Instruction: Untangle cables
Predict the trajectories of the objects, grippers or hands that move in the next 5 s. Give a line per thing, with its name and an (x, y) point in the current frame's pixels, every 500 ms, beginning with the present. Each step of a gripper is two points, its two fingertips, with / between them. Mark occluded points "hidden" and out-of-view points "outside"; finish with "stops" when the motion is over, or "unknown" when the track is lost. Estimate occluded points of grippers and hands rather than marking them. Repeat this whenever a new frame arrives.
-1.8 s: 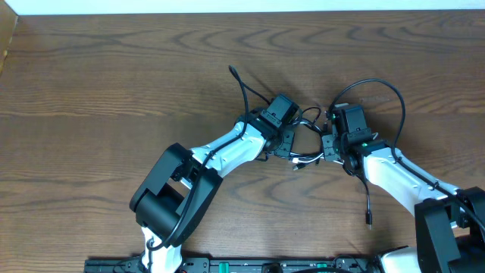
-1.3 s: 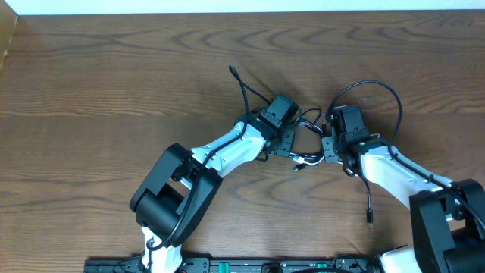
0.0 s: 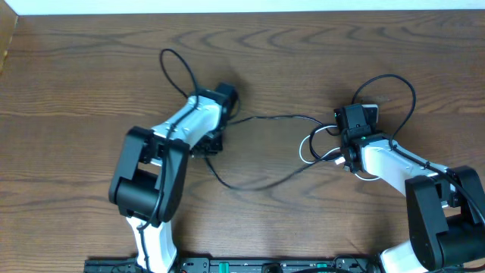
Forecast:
white cable: (338, 152) (326, 151) (303, 155) (301, 155) (299, 155) (296, 155) (289, 154) (280, 156) (273, 162) (256, 161) (247, 158)
long black cable: (292, 152) (293, 154) (274, 155) (273, 155) (267, 155) (261, 153) (261, 143) (264, 141) (273, 143) (278, 136) (278, 129)
second black cable: (299, 136) (296, 134) (285, 144) (284, 144) (280, 144) (277, 144) (274, 142) (276, 141) (285, 139) (291, 135) (287, 130)
robot's left gripper: (188, 152)/(202, 153) (213, 122)/(231, 120) (241, 131)/(259, 131) (250, 147)/(267, 149) (261, 153)/(271, 154) (262, 152)/(269, 153) (235, 155)/(245, 156) (214, 155)/(224, 155) (211, 155)/(222, 156) (188, 154)/(200, 153) (189, 146)/(201, 144)
robot's right gripper: (364, 141)/(378, 142) (340, 136)/(352, 135) (308, 146)/(320, 143) (311, 147)/(323, 144) (311, 145)/(323, 142) (310, 141)/(322, 138) (314, 135)/(326, 132) (323, 134)/(335, 132) (340, 133)/(354, 133) (375, 135)/(391, 139) (355, 126)/(371, 130)

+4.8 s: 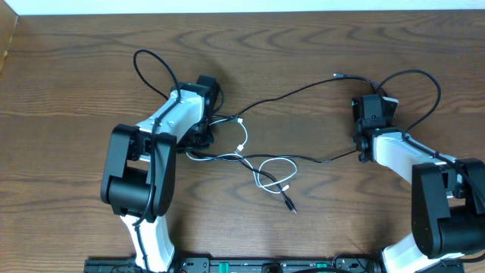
white cable: (246, 159) (249, 158) (250, 158) (250, 159) (250, 159) (250, 159) (250, 159) (249, 159) (243, 163) (239, 166) (238, 167)
long black cable: (277, 127) (279, 130) (279, 131) (279, 132) (279, 132) (279, 132) (279, 132) (273, 129) (246, 137) (241, 142) (239, 143)
second black cable: (297, 133) (271, 126) (263, 120) (258, 116) (258, 116) (258, 116) (258, 116) (258, 116) (240, 119) (229, 124) (227, 125)
robot's left gripper: (182, 152)/(195, 150) (202, 143)/(214, 141) (193, 123)/(221, 119) (188, 138)/(222, 131) stops
robot's right gripper: (372, 132)/(387, 136) (316, 127)/(334, 126) (292, 146)/(308, 139) (311, 120)/(341, 115) (356, 86)/(390, 91) (384, 95)/(403, 99) (390, 113)/(396, 114) (366, 117)/(366, 117) (287, 144)/(287, 144) (284, 136)/(295, 135) (275, 143)/(307, 140)

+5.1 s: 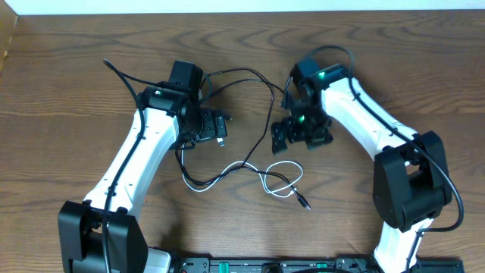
robot's left gripper: (187, 138)/(222, 131) (187, 138)/(222, 131) (187, 138)/(222, 131) (187, 138)/(222, 131) (187, 138)/(222, 131) (187, 138)/(222, 131) (187, 138)/(222, 131) (187, 138)/(222, 131) (188, 133)/(224, 126) (194, 155)/(208, 151) (190, 198)/(203, 189)
robot's right gripper: (275, 151)/(307, 148) (278, 162)/(313, 165) (259, 166)/(295, 170) (247, 166)/(282, 170) (251, 166)/(282, 169) (249, 164)/(285, 168) (272, 131)/(306, 139) (316, 119)/(351, 129) (331, 115)/(366, 127) (329, 115)/(362, 127) (325, 116)/(359, 128)

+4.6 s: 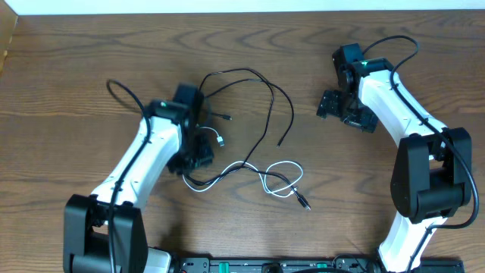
white cable: (238, 167) (238, 167) (238, 167) (239, 167) (239, 167) (241, 171) (242, 172) (242, 165) (236, 149) (239, 151) (244, 152)
long black cable: (239, 143) (239, 143) (239, 143) (242, 143) (242, 143) (243, 144) (245, 144) (245, 139) (249, 131) (248, 140) (249, 141)
second black cable: (227, 125) (227, 125) (227, 125) (228, 125) (228, 125) (229, 127) (229, 128) (230, 121) (230, 106) (231, 111) (234, 112)
robot's left gripper: (193, 170)/(206, 165) (191, 199)/(202, 188) (197, 199)/(205, 186) (203, 199)/(211, 186) (202, 196)/(209, 182) (200, 205)/(204, 195) (194, 201)/(195, 200) (193, 167)/(194, 166) (191, 112)/(193, 112) (208, 124)/(209, 123) (213, 116)/(214, 116)
robot's right gripper: (328, 115)/(362, 127) (325, 116)/(359, 128) (324, 116)/(358, 128) (324, 116)/(358, 128) (324, 116)/(358, 128) (324, 116)/(358, 128) (324, 116)/(357, 128) (324, 116)/(357, 128) (322, 116)/(355, 129) (287, 121)/(315, 125) (271, 115)/(291, 113)

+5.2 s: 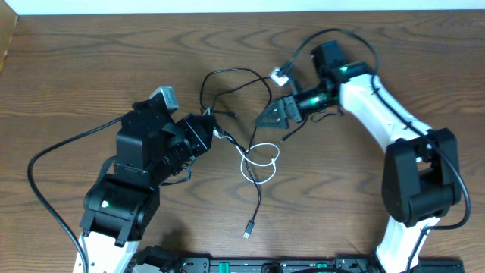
white cable: (246, 150) (246, 154) (239, 152) (240, 155) (243, 158) (246, 162) (249, 163) (256, 159) (267, 150) (274, 144) (273, 148)
long black cable: (250, 140) (254, 141) (252, 143) (256, 144) (259, 146) (261, 148) (263, 148) (274, 146) (293, 143) (313, 139) (329, 136)
second black cable: (234, 111) (236, 113) (235, 114) (234, 115) (234, 116) (234, 117) (235, 118) (239, 115) (251, 110) (269, 109) (284, 110)
robot's left gripper: (214, 118)/(215, 118) (227, 126)/(228, 125) (228, 130)/(228, 129) (226, 133)/(227, 132) (229, 140)/(230, 140) (234, 145)/(235, 144) (236, 146)/(237, 145) (236, 146)/(237, 145) (236, 142)/(237, 141) (229, 135)/(230, 134) (220, 148)/(221, 147)
robot's right gripper: (255, 122)/(266, 116) (213, 152)/(222, 138) (213, 151)/(229, 138) (236, 142)/(252, 133) (231, 146)/(242, 135) (216, 158)/(227, 145) (215, 160)/(229, 147) (228, 153)/(238, 146) (249, 139)/(256, 135) (275, 130)/(282, 128) (278, 129)/(287, 127)

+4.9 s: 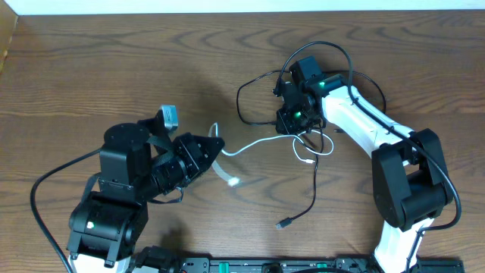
white cable: (273, 147) (273, 150) (268, 151) (260, 149) (203, 163) (158, 182) (180, 181) (206, 179) (227, 180) (229, 176) (230, 171)
long black cable: (327, 136) (335, 136) (339, 136) (341, 136) (340, 139) (338, 142) (332, 142) (325, 141) (324, 140) (324, 142) (320, 142)
second black cable: (282, 110) (288, 112) (293, 113) (295, 114) (294, 115) (292, 115) (291, 116) (290, 117) (289, 118) (283, 117) (277, 117)
robot's left gripper: (223, 141)/(224, 141) (207, 156)/(208, 155) (211, 150)/(212, 149) (179, 147)/(180, 147) (103, 186)/(104, 187) (59, 219)/(60, 220) (78, 200)/(79, 201) (135, 172)/(136, 172) (191, 170)/(193, 169) (205, 158)/(206, 158) (210, 148)/(211, 148)
robot's right gripper: (279, 129)/(286, 127) (283, 128)/(290, 126) (301, 124)/(302, 124) (304, 123)/(304, 123) (303, 122)/(304, 122) (287, 120)/(318, 114) (285, 119)/(319, 114) (332, 116)/(368, 121) (366, 133)/(398, 149) (304, 128)/(329, 137) (293, 141)/(308, 145)

